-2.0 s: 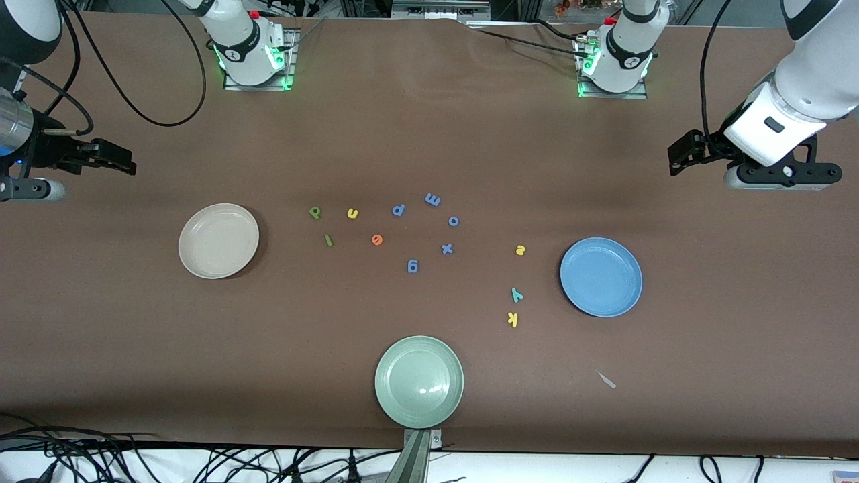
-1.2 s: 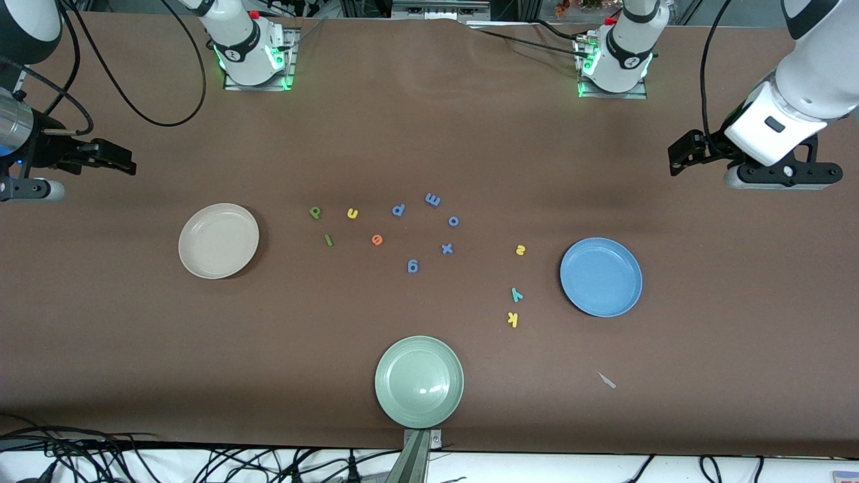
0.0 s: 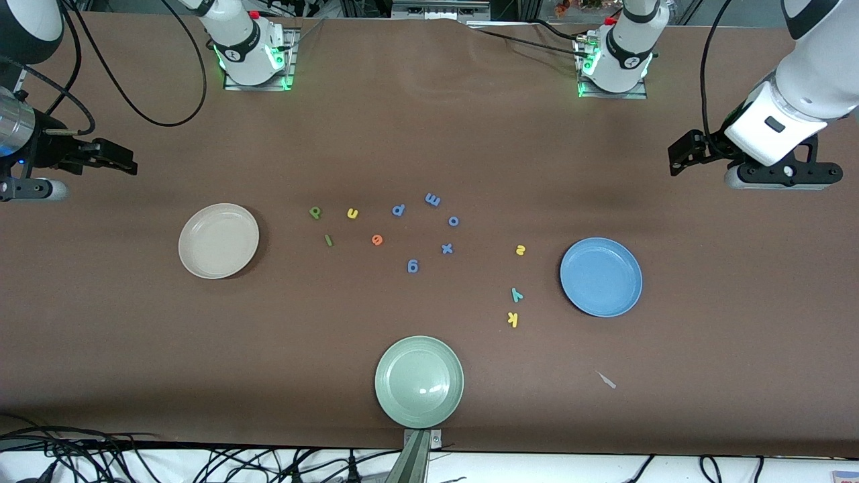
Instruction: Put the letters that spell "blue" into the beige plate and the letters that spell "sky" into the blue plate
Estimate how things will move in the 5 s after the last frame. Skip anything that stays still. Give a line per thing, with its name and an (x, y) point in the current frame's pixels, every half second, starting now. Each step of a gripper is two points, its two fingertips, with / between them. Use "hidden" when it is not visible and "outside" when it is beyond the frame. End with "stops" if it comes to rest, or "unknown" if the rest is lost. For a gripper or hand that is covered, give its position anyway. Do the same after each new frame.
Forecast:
robot's left gripper: (673, 170)/(726, 171) (673, 170)/(726, 171) (673, 170)/(726, 171) (649, 169)/(701, 172) (590, 214)/(636, 222) (523, 282)/(563, 292) (494, 300)/(530, 312) (497, 303)/(531, 316) (499, 313)/(527, 324) (516, 323)/(525, 327) (544, 309)/(554, 312)
robot's right gripper: (84, 170)/(134, 170) (84, 170)/(134, 170) (84, 170)/(134, 170) (85, 170)/(134, 170) (85, 170)/(134, 170) (97, 178)/(146, 177) (167, 208)/(211, 202) (238, 228)/(278, 227) (281, 222)/(316, 223) (296, 215)/(330, 214) (298, 213)/(330, 213)

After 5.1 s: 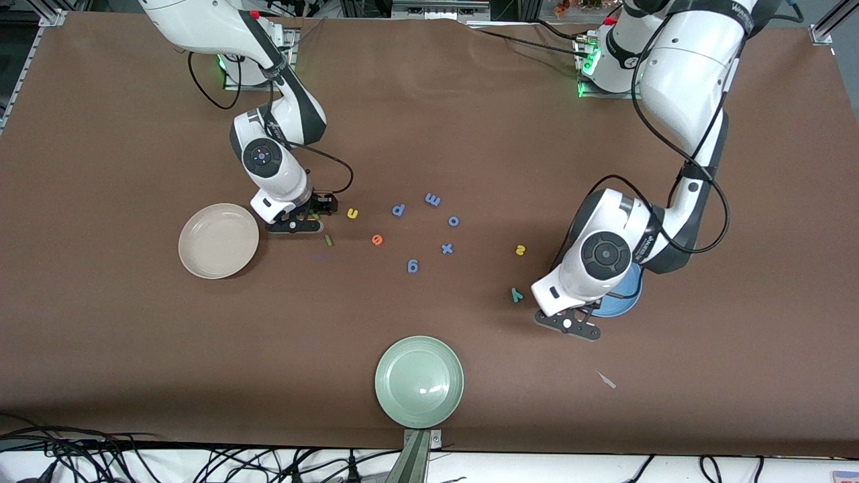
green letter b: (317, 213) hidden hidden hidden hidden (230, 243) hidden hidden (230, 243) stops
robot's left gripper: (555, 300)/(565, 303) (586, 274)/(599, 278) (564, 265)/(600, 277) (529, 278)/(567, 281) (495, 285)/(531, 281) (504, 296)/(536, 291) (502, 297)/(528, 293) (509, 297)/(522, 295) (523, 297)/(533, 295) (577, 275)/(587, 275) (595, 252)/(606, 253)
robot's right gripper: (299, 213)/(329, 213) (302, 214)/(327, 214) (308, 215)/(321, 215) (306, 217)/(318, 217) (254, 227)/(266, 226) (213, 238)/(230, 236) (219, 245)/(256, 239) (253, 242)/(289, 236) (292, 244)/(327, 238) (297, 244)/(332, 239) (299, 246)/(334, 240)

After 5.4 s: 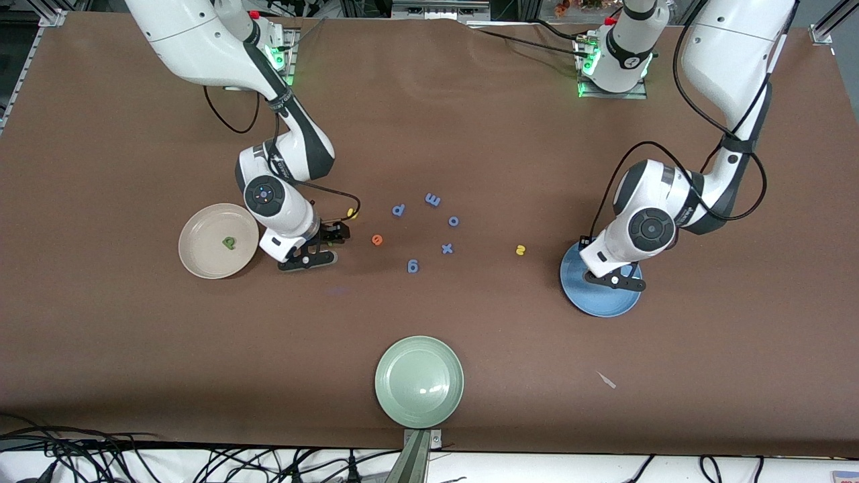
yellow letter s: (521, 250) hidden hidden hidden hidden hidden hidden hidden (611, 287) stops
robot's left gripper: (589, 248)/(614, 252) (555, 247)/(593, 254) (507, 234)/(541, 244) (507, 244)/(537, 252) (516, 247)/(527, 250) (529, 253)/(537, 255) (595, 267)/(604, 271) (608, 277)/(628, 286) (620, 255)/(661, 271) (664, 210)/(715, 226) (700, 169)/(755, 180)
robot's right gripper: (307, 246)/(341, 240) (310, 243)/(341, 237) (321, 242)/(334, 240) (325, 241)/(329, 241) (311, 248)/(315, 247) (281, 259)/(285, 258) (236, 259)/(240, 259) (227, 259)/(246, 257) (242, 267)/(278, 263) (285, 255)/(321, 258) (301, 227)/(336, 234)

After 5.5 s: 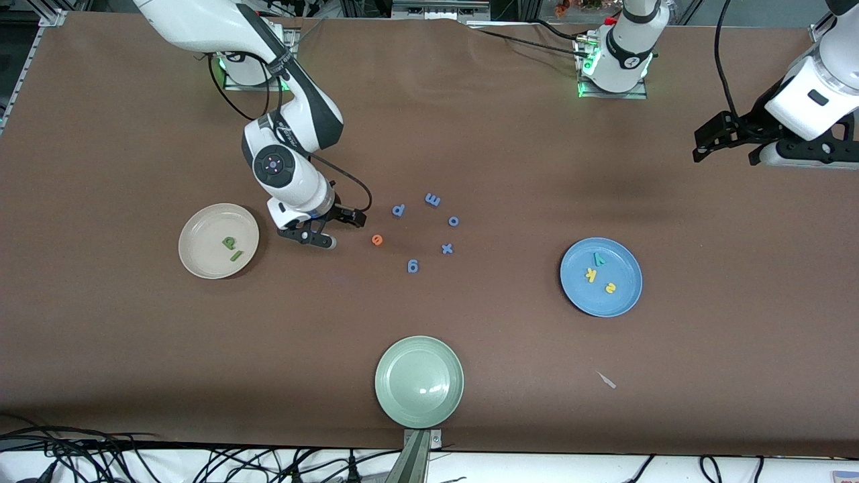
yellow letter u: hidden (352, 213) hidden hidden hidden hidden hidden hidden hidden hidden (227, 243)
robot's right gripper: (325, 216)/(357, 224) (334, 208)/(366, 215) (335, 215)/(364, 221) (342, 216)/(362, 220) (346, 217)/(358, 220) (348, 218)/(357, 219) (323, 226)/(332, 227) (252, 238)/(263, 237) (213, 244)/(233, 240) (244, 243)/(281, 241) (304, 242)/(339, 245)

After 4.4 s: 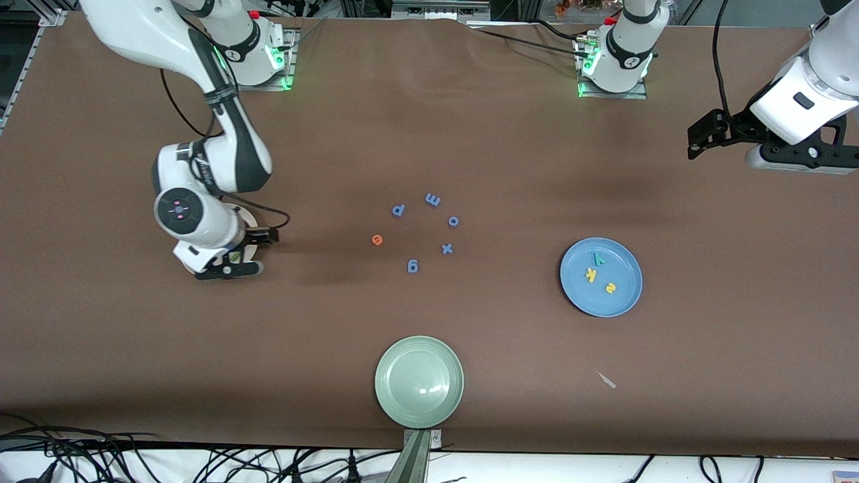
orange letter e: (377, 240) (377, 240) hidden (377, 240) (377, 240) hidden hidden hidden (225, 255) hidden hidden
robot's right gripper: (231, 245)/(268, 241) (294, 241)/(330, 243) (347, 238)/(381, 242) (360, 237)/(392, 241) (367, 239)/(385, 242) (370, 243)/(380, 244) (315, 252)/(325, 253) (246, 250)/(257, 249) (213, 249)/(238, 247) (210, 249)/(250, 245) (199, 226)/(244, 219)

